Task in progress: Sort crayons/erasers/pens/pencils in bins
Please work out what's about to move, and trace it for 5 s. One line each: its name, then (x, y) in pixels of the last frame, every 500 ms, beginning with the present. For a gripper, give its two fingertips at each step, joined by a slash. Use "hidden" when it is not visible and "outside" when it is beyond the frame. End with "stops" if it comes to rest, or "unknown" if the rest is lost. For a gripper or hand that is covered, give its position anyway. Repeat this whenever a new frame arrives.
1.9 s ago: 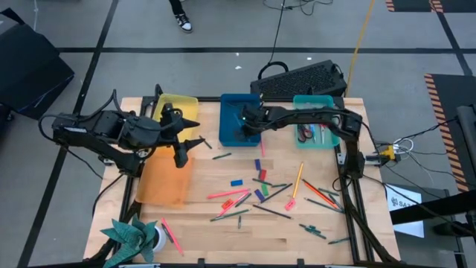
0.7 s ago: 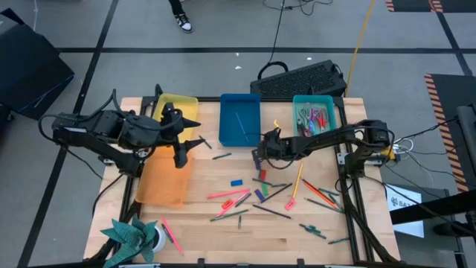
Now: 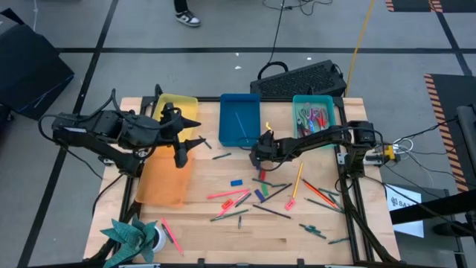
pink pencil: (261, 143) (260, 139) (251, 109) (229, 117) (228, 130) stops
yellow pencil: (298, 180) (298, 180) (298, 180) (298, 180) (298, 180) hidden (298, 180) (293, 176) (269, 154) (245, 133) (240, 129)
robot's right gripper: (265, 153)/(268, 152) (269, 151)/(269, 150) (255, 125)/(256, 125) (239, 130)/(239, 130) (239, 136)/(244, 133) (281, 180)/(288, 179) (298, 172)/(304, 173) (299, 170)/(301, 171) (283, 162)/(284, 162) (241, 117)/(242, 117) (235, 122)/(237, 121)

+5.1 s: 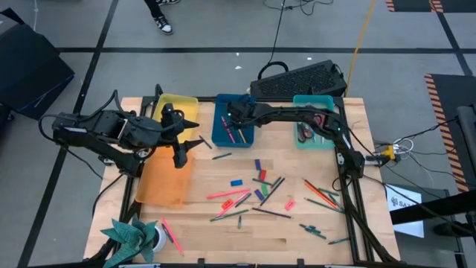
dark green pencil: (319, 192) (319, 192) (319, 192) (319, 192) (319, 192) (310, 187) (312, 187) (311, 187) (305, 178) (275, 154) (244, 130)
orange pencil: (321, 196) (321, 196) (321, 196) (321, 195) (319, 194) (311, 191) stops
robot's right gripper: (234, 122)/(236, 121) (266, 162)/(269, 156) (305, 183)/(309, 179) (304, 183)/(307, 180) (302, 181)/(305, 179) (298, 175)/(301, 173) (299, 178)/(301, 176) (304, 177)/(304, 177) (288, 165)/(288, 164) (229, 118)/(229, 118) (234, 109)/(234, 109)

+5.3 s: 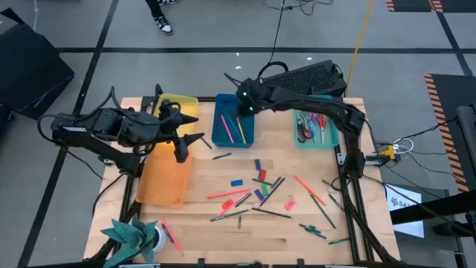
orange pencil: (310, 191) (310, 191) (310, 191) (310, 191) (309, 190) (309, 190) (309, 190) (300, 177) (285, 156) (270, 139) (269, 138)
robot's left gripper: (199, 119)/(205, 133) (199, 120)/(204, 134) (200, 128)/(204, 143) (201, 120)/(206, 135) (204, 113)/(209, 128) (203, 112)/(209, 127) (204, 113)/(209, 128) (204, 112)/(209, 127) (217, 120)/(220, 136) (248, 131)/(252, 151) (269, 139)/(273, 152)
robot's right gripper: (235, 114)/(236, 113) (276, 169)/(280, 163) (301, 187)/(304, 183) (301, 185)/(304, 182) (302, 182)/(304, 181) (304, 179)/(306, 178) (308, 183)/(310, 181) (310, 177)/(310, 176) (277, 151)/(278, 150) (272, 131)/(272, 130) (270, 134)/(271, 133)

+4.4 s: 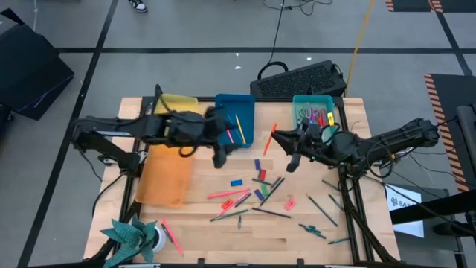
orange pencil: (270, 139) (269, 139) (269, 138) (250, 117) (234, 113) (233, 120) (236, 121) stops
dark green pencil: (322, 210) (322, 210) (322, 210) (322, 210) (322, 210) (322, 210) (322, 210) (322, 210) (320, 209) (312, 204) (280, 174)
robot's left gripper: (239, 127)/(244, 146) (269, 139)/(272, 155) (271, 140)/(271, 141) (255, 123)/(255, 124) (232, 114)/(233, 114) (229, 122)/(231, 122) (227, 114)/(236, 118) (222, 99)/(231, 105) (220, 101)/(227, 107) (199, 100)/(208, 109) (231, 130)/(236, 144)
robot's right gripper: (272, 132)/(272, 131) (271, 133)/(271, 132) (270, 133)/(271, 132) (273, 133)/(277, 126) (263, 162)/(266, 155) (280, 185)/(283, 178) (303, 198)/(309, 192) (313, 204)/(317, 199) (314, 203)/(315, 203) (305, 197)/(306, 196) (275, 163)/(275, 163)

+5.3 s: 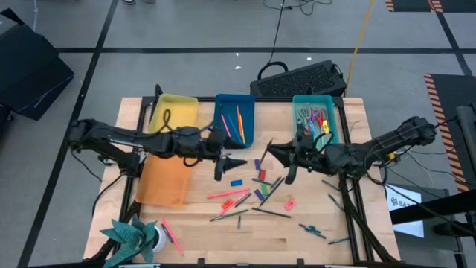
dark green pencil: (265, 153) (262, 150) (262, 148) (235, 115) (231, 118) (231, 121) stops
dark navy pencil: (271, 213) (271, 213) (271, 213) (271, 213) (271, 213) (271, 213) (271, 213) (276, 215) (280, 215) (282, 215) (280, 198)
robot's left gripper: (247, 147)/(247, 162) (265, 157)/(265, 169) (262, 160)/(262, 161) (236, 122)/(237, 122) (229, 118)/(230, 118) (229, 125)/(235, 127) (219, 111)/(225, 116) (207, 113)/(212, 117) (198, 111)/(202, 115) (198, 111)/(203, 115) (199, 115)/(203, 120)
robot's right gripper: (267, 147)/(267, 146) (264, 142)/(265, 142) (264, 143)/(265, 141) (265, 148)/(270, 140) (264, 177)/(267, 166) (273, 218)/(273, 208) (272, 218)/(273, 210) (287, 214)/(287, 213) (296, 213)/(296, 212) (293, 211)/(293, 211) (286, 200)/(286, 200)

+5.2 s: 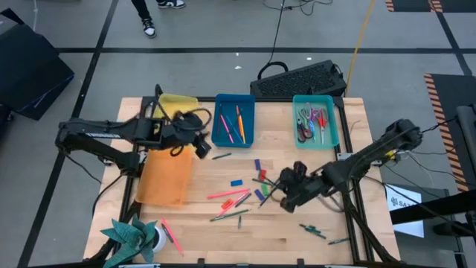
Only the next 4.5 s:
dark navy pencil: (277, 187) (258, 159) (254, 153) (253, 152) (246, 138) (232, 111) (233, 116) (231, 120) (229, 121) (227, 122)
robot's left gripper: (207, 129)/(211, 134) (237, 147)/(238, 161) (255, 145)/(255, 156) (256, 149)/(256, 150) (245, 131)/(245, 132) (233, 104)/(233, 105) (237, 114)/(238, 114) (227, 117)/(232, 120) (218, 106)/(225, 111) (206, 106)/(211, 113)
robot's right gripper: (277, 187)/(277, 187) (258, 162)/(259, 161) (255, 156)/(255, 155) (255, 156)/(255, 156) (257, 156)/(261, 148) (269, 145)/(273, 136) (271, 149)/(274, 139) (278, 188)/(274, 180) (273, 198)/(270, 194) (271, 196)/(269, 193)

